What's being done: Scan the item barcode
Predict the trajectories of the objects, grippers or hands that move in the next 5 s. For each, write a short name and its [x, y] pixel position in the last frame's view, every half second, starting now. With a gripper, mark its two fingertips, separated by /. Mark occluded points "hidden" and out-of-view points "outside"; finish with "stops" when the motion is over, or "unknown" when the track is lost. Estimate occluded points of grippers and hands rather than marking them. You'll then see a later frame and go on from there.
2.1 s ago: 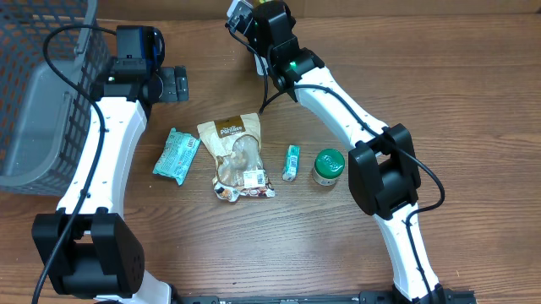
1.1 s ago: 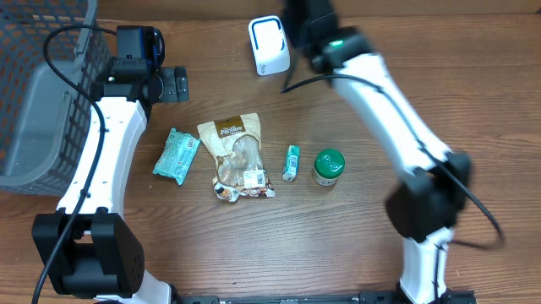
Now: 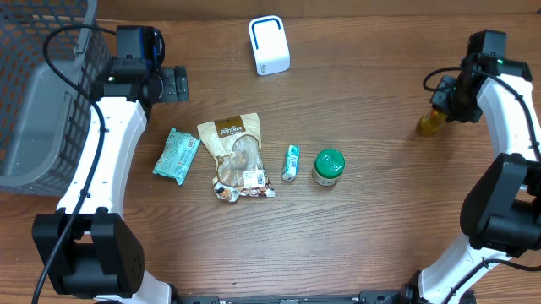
robot's right gripper: [438, 107]/[449, 112] [427, 103]/[460, 117] [440, 56]/[482, 73] [372, 72]/[412, 83] [315, 100]/[354, 103] [304, 99]/[343, 100] [304, 99]/[343, 100] [304, 99]/[343, 100] [304, 99]/[343, 100] [304, 99]/[343, 100] [301, 91]/[340, 92]

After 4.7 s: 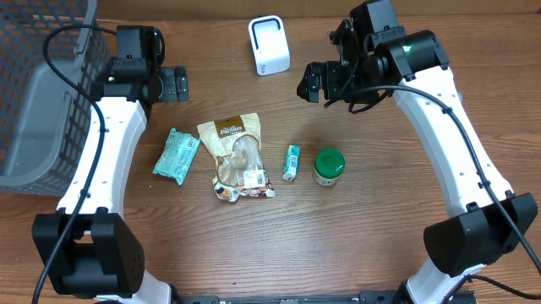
robot's right gripper: [302, 94]/[341, 95] [300, 98]/[338, 100] [309, 113]/[348, 124] [318, 136]/[356, 150] [312, 148]/[349, 161] [312, 149]/[349, 161] [302, 154]/[341, 163] [300, 160]/[338, 169] [300, 162]/[337, 172] [300, 160]/[337, 170] [301, 157]/[339, 167]

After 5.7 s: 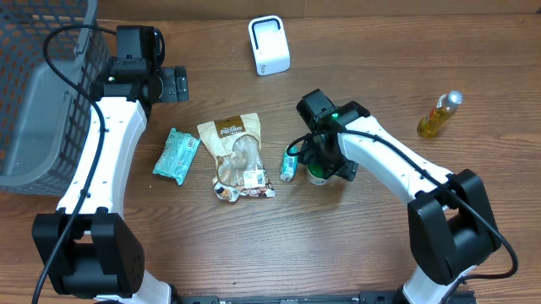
white jar with green lid: [320, 166] [325, 167] [325, 167] [329, 163] [332, 159] [335, 155] stops
robot's right gripper: [312, 162]/[342, 172] [316, 162]/[345, 171] [312, 161]/[345, 172] [312, 161]/[342, 173] [320, 163]/[341, 173] [326, 151]/[349, 162] [323, 148]/[353, 163] [326, 151]/[349, 162] [322, 153]/[352, 156] [317, 153]/[350, 160] [322, 150]/[352, 159]

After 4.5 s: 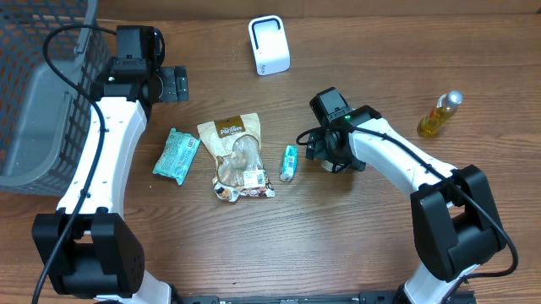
white jar with green lid: [335, 154] [335, 154] [335, 154] [336, 155] [336, 156] [328, 158] [320, 187] [316, 198] [314, 202] stops
robot's right gripper: [317, 153]/[350, 160] [322, 150]/[352, 159] [323, 151]/[350, 160] [324, 154]/[351, 163] [328, 157]/[349, 164] [316, 156]/[337, 164] [308, 182]/[330, 193] [305, 193]/[327, 206] [303, 195]/[325, 209] stops

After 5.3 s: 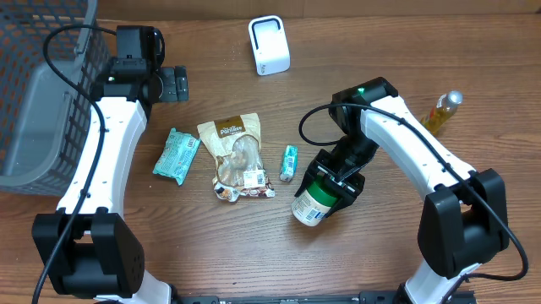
white jar with green lid: [314, 204] [311, 197] [295, 159] [278, 118] [270, 70] [282, 22] [283, 16] [281, 20] [280, 23] hidden hidden
robot's right gripper: [302, 198]/[324, 212] [300, 194]/[322, 208] [283, 150]/[301, 161] [270, 113]/[286, 122] [264, 68]/[279, 72] [276, 25]/[295, 26] [276, 19]/[295, 20] [274, 19]/[292, 20] [273, 34]/[290, 35] [273, 18]/[290, 18] [305, 32]/[326, 37]

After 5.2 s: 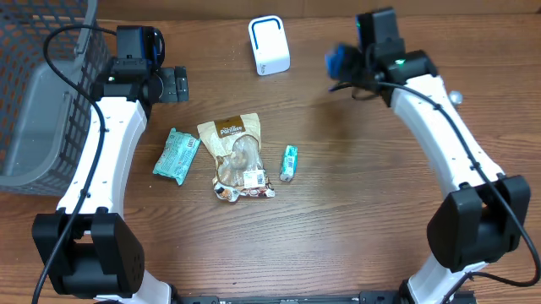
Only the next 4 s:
white jar with green lid: hidden [374, 137] [383, 148] [384, 148] [386, 149] [399, 150] [422, 152] stops
robot's right gripper: [337, 73]/[359, 79] [366, 136]/[387, 142] [366, 146]/[404, 155] [367, 91]/[404, 99] [349, 130]/[355, 131] [389, 139]/[397, 140] [366, 132]/[378, 135] [311, 133]/[345, 142] [281, 143]/[314, 149]

